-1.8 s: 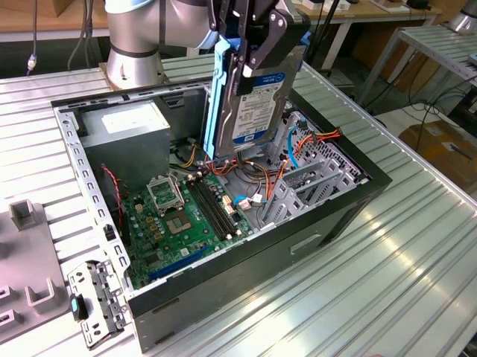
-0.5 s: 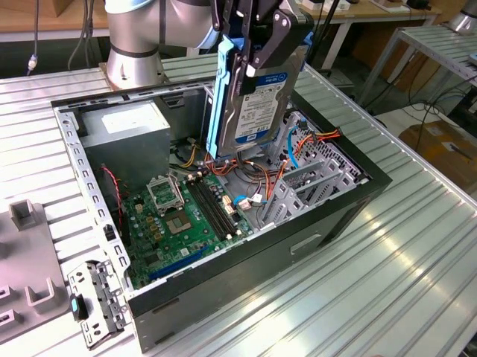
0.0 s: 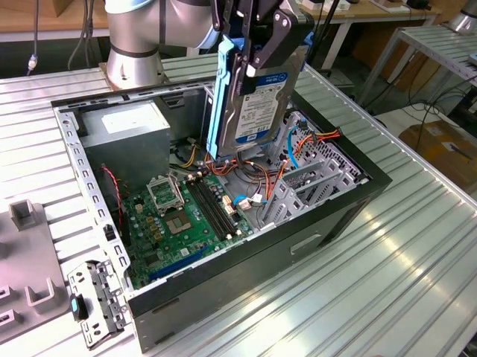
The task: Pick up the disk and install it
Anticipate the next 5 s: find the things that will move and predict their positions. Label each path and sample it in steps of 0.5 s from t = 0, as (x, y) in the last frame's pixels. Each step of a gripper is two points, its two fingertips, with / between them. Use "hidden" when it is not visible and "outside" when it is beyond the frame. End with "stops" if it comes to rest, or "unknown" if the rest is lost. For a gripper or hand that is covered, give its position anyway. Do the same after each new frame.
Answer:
hard drive in blue caddy: (256, 98) (269, 105) (279, 110) (288, 115) (297, 123) (306, 126) (308, 127) (309, 127) (310, 128) (315, 130) (321, 132)
gripper: (236, 80)/(249, 93) (249, 91)/(263, 104) (267, 91)/(281, 104) (273, 99)/(287, 112) (286, 108)/(301, 122) (295, 110)/(309, 123) (297, 110)/(311, 123) (297, 110)/(311, 123) (297, 110)/(311, 123) (305, 113)/(319, 126) (314, 112)/(328, 124)

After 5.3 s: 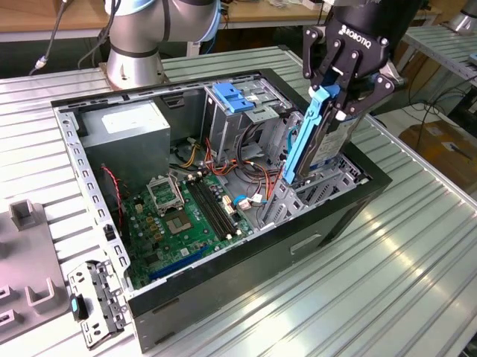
hard drive in blue caddy: (324, 132) (324, 134) (323, 136) (323, 137) (323, 137) (323, 138) (323, 138) (323, 138) (320, 144) (308, 174) (300, 191)

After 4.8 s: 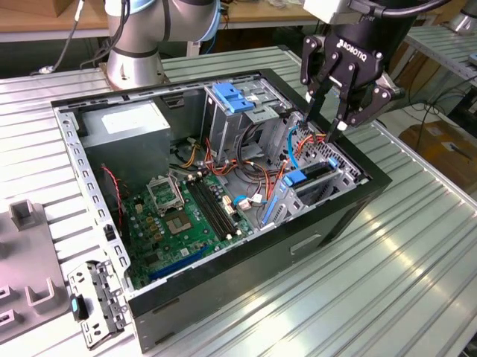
gripper: (313, 119)/(333, 137) (314, 127)/(326, 138) (317, 140)/(318, 141) (315, 151)/(315, 151) (314, 153)/(314, 153) (314, 153)/(314, 153) (314, 153)/(314, 153) (319, 151)/(319, 151) (331, 145)/(331, 145) (338, 140)/(338, 141) (339, 136)/(339, 136)

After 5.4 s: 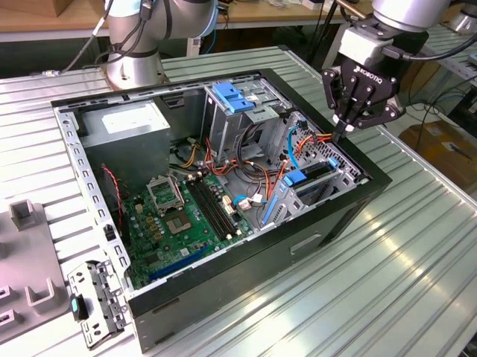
gripper: (339, 135)/(339, 136) (339, 135)/(340, 135) (339, 135)/(340, 135) (340, 133)/(340, 133) (340, 132)/(340, 132) (342, 129)/(342, 129) (346, 125)/(347, 125) (347, 125)/(347, 125) (347, 125)/(347, 125) (347, 125)/(347, 125) (350, 123)/(350, 123)

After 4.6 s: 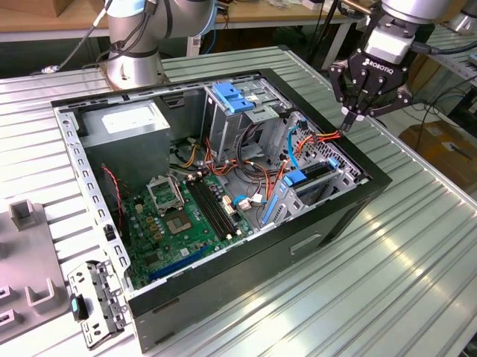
gripper: (347, 125)/(347, 125) (350, 122)/(351, 122) (351, 120)/(351, 120) (346, 123)/(346, 123) (342, 124)/(347, 125) (338, 126)/(346, 127) (338, 127)/(345, 127) (335, 127)/(347, 129) (335, 129)/(346, 130) (339, 128)/(343, 129) (338, 129)/(342, 129)

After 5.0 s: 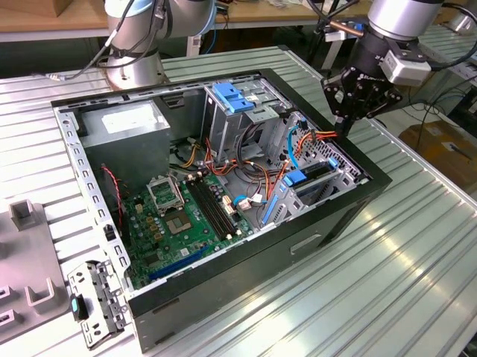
gripper: (338, 129)/(342, 129) (338, 129)/(341, 130) (338, 130)/(341, 130) (334, 131)/(338, 132) (334, 131)/(338, 132) (334, 132)/(338, 133) (332, 133)/(336, 134) (332, 133)/(336, 135) (331, 134)/(334, 136) stops

